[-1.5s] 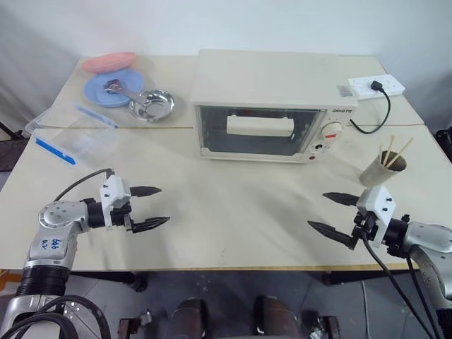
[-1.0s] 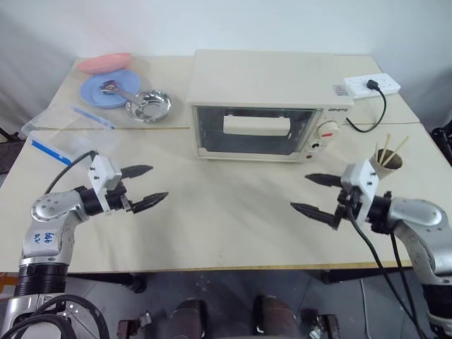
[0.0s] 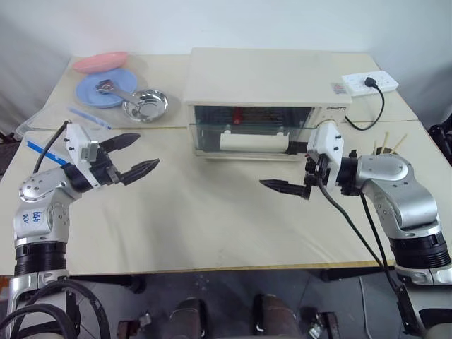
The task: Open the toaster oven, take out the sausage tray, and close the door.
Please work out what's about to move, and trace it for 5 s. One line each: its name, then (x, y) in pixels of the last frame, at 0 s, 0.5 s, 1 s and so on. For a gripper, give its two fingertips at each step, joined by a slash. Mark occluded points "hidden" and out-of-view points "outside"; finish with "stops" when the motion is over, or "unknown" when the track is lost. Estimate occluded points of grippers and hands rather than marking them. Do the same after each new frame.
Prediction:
glass oven door with white handle: (251, 139) (253, 150) (254, 161) (254, 177) (253, 183) (246, 182) stops
ridged metal baking tray: (246, 110) (248, 111) (251, 112) (252, 112) (253, 111) (246, 109) (243, 109) (244, 112) (244, 125) (244, 141) (244, 155)
red sausage: (237, 112) (240, 112) (243, 112) (245, 112) (246, 111) (237, 109) (234, 109) (235, 113) (237, 124) (238, 140) (235, 153)
left gripper: (141, 135)/(160, 160) (168, 143)/(180, 160) (195, 152)/(200, 161) (217, 167)/(218, 170) (220, 180)/(220, 183) (194, 140)/(208, 160) (184, 129)/(206, 153) (188, 121)/(210, 148) (191, 119)/(212, 143) (189, 119)/(210, 144) (188, 121)/(208, 145)
right gripper: (272, 146)/(259, 181) (282, 171)/(272, 207) (292, 196)/(284, 232) (305, 211)/(301, 250) (275, 153)/(261, 188) (260, 123)/(251, 146) (261, 117)/(256, 135) (261, 126)/(259, 130) (261, 138)/(260, 142) (264, 156)/(263, 160) (262, 169)/(261, 172)

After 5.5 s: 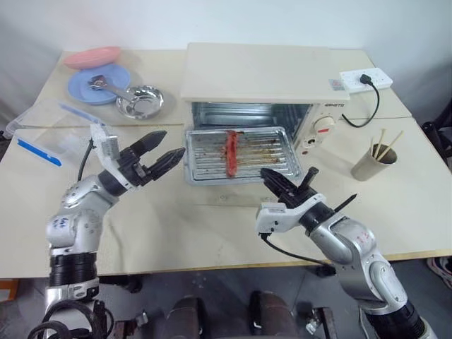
glass oven door with white handle: (244, 182) (244, 182) (244, 182) (244, 182) (249, 183) (249, 183) (247, 183) (247, 178) (251, 156) (251, 138) (248, 128)
ridged metal baking tray: (242, 155) (228, 166) (225, 167) (222, 169) (218, 181) (199, 181) (159, 180) (124, 186) (116, 197) (149, 199) (158, 203)
red sausage: (231, 153) (218, 164) (215, 166) (212, 168) (208, 181) (192, 181) (155, 180) (123, 187) (116, 199) (148, 198) (155, 201)
left gripper: (167, 132)/(186, 148) (191, 162)/(189, 168) (191, 172)/(189, 176) (188, 179)/(186, 183) (184, 194)/(182, 197) (169, 198)/(169, 201) (136, 204)/(136, 207) (107, 213)/(108, 217) (103, 223)/(104, 227) (130, 221)/(131, 224) (136, 222)/(136, 225)
right gripper: (261, 169)/(261, 173) (252, 175)/(251, 179) (253, 172)/(250, 186) (254, 169)/(248, 194) (264, 191)/(263, 229) (304, 206)/(304, 208) (298, 208)/(298, 210) (290, 202)/(290, 205) (286, 168)/(286, 172) (286, 140)/(286, 147) (291, 129)/(291, 133)

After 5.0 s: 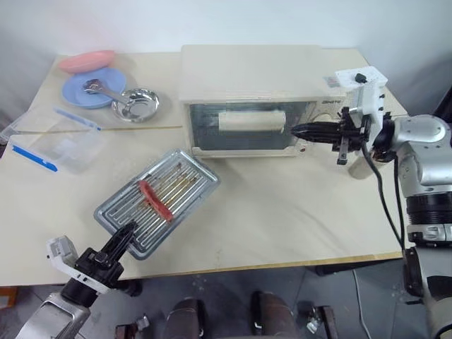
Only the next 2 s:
glass oven door with white handle: (248, 128) (253, 129) (254, 128) (262, 129) (270, 130)
ridged metal baking tray: (158, 203) (178, 206) (219, 204) (239, 201) (259, 198)
red sausage: (155, 201) (172, 205) (208, 203) (229, 199) (249, 196)
left gripper: (136, 222)/(136, 225) (150, 223)/(150, 227) (184, 213)/(182, 216) (206, 204)/(204, 207) (229, 195)/(226, 197)
right gripper: (291, 129)/(291, 133) (303, 155)/(303, 157) (316, 168)/(318, 205) (324, 173)/(324, 210) (332, 177)/(329, 214)

